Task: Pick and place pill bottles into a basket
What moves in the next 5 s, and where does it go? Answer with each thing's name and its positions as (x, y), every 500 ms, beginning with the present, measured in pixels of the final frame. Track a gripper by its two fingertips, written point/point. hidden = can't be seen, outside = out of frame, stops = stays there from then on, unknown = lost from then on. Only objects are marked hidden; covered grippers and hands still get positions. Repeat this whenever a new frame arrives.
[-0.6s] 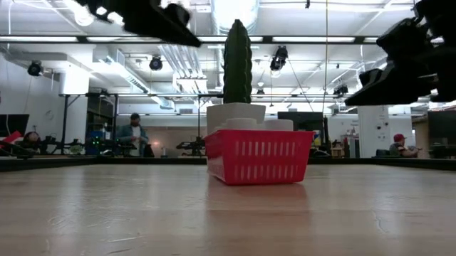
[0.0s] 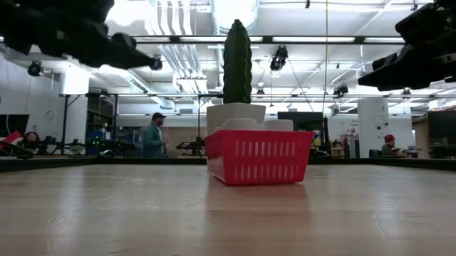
robot's left gripper: (154, 55)/(144, 52) (132, 68)/(131, 68) (115, 81)/(115, 81) (103, 77)/(102, 77) (100, 69)/(100, 69) (103, 66)/(103, 65) (99, 61)/(99, 60) (99, 62)/(99, 62) (100, 60)/(100, 60) stops
robot's right gripper: (357, 83)/(357, 83) (371, 89)/(371, 89) (370, 82)/(370, 82) (372, 82)/(372, 82) (378, 80)/(378, 80) (368, 83)/(368, 83) (369, 76)/(369, 76) (372, 74)/(372, 74) (380, 69)/(380, 69) (378, 70)/(378, 70) (369, 54)/(369, 54)

